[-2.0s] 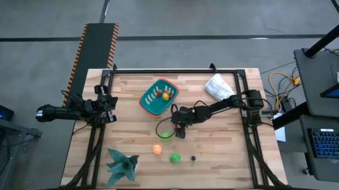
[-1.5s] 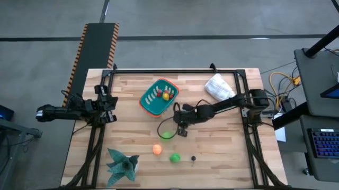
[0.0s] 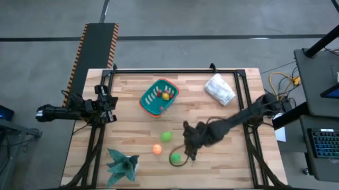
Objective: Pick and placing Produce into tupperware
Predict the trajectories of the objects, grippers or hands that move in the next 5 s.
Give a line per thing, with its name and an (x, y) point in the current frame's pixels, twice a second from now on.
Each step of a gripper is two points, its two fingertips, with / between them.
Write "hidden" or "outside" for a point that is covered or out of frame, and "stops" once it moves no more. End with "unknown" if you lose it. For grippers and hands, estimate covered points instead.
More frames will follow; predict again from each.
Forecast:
dark cherry: (193, 159) hidden hidden hidden hidden hidden hidden (153, 109) stops
robot's right gripper: (186, 145)/(191, 136) (187, 162)/(195, 158) (188, 162)/(195, 158) (189, 159)/(194, 156) (190, 157)/(192, 155) (175, 123)/(177, 121) (164, 97)/(166, 95) (161, 110)/(164, 102) (168, 145)/(165, 134) (168, 145)/(163, 134) (167, 143)/(163, 132)

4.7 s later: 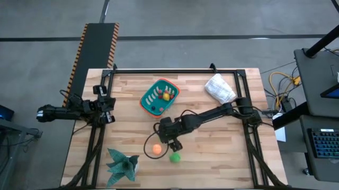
light green oval fruit: hidden (168, 136) (168, 136) (166, 127) (164, 117) (162, 107) stops
robot's right gripper: (167, 144)/(163, 133) (169, 141)/(165, 131) (169, 138)/(166, 130) (167, 134)/(165, 127) (161, 97)/(162, 90) (159, 98)/(160, 87) (177, 146)/(174, 133) (173, 163)/(173, 149) (175, 166)/(175, 153) (173, 155)/(173, 150) (160, 112)/(160, 108)

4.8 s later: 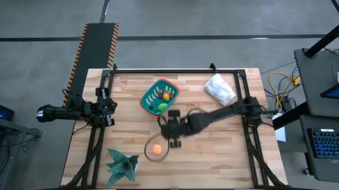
orange peach: (157, 149) (157, 149) (157, 149) (157, 149) (157, 149) hidden hidden hidden hidden hidden (158, 102)
robot's right gripper: (167, 131)/(167, 126) (161, 100)/(162, 95) (167, 121)/(169, 110) (158, 161)/(159, 146) (155, 159)/(156, 145) (155, 156)/(156, 142) (155, 156)/(156, 143) (155, 153)/(156, 145) (158, 149)/(158, 140) (155, 106)/(157, 98) (158, 108)/(159, 97)

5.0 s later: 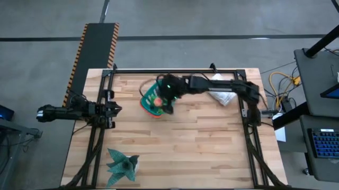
orange peach: (158, 102) (153, 107) stops
robot's left gripper: (121, 108)/(121, 108) (130, 113)/(130, 113) (130, 108)/(130, 108) (131, 108)/(131, 108) (132, 106)/(132, 106) (133, 108)/(133, 108) (133, 111)/(133, 111) stops
robot's right gripper: (158, 108)/(159, 97) (183, 125)/(183, 124) (189, 119)/(189, 119) (206, 116)/(206, 116) (215, 109)/(215, 109) (212, 106)/(212, 106) (212, 109)/(212, 109) stops

